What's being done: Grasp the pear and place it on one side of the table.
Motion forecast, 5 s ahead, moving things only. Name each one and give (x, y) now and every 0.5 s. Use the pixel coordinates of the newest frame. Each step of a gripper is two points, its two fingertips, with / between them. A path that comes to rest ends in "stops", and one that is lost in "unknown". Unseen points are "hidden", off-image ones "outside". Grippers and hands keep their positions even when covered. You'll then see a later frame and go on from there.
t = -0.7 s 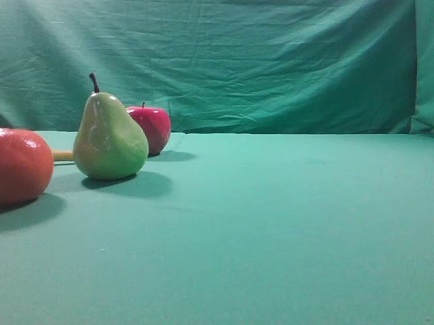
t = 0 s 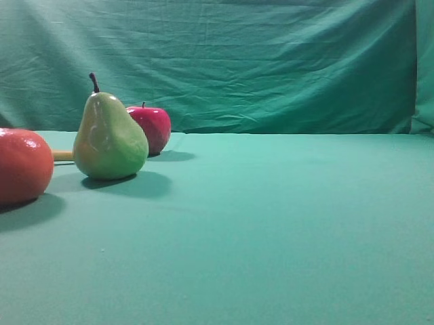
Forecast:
green pear: (111, 137) (111, 137) (111, 137) (111, 137) (111, 137) (111, 137) (111, 137) (146, 90) (292, 56) (412, 91) (429, 134)
black robot gripper: outside outside outside outside (249, 40)/(278, 42) (136, 56)/(203, 59) (79, 119)/(152, 109) (111, 103)/(172, 91) (259, 66)/(317, 59) (375, 102)/(429, 94) (387, 139)/(433, 131)

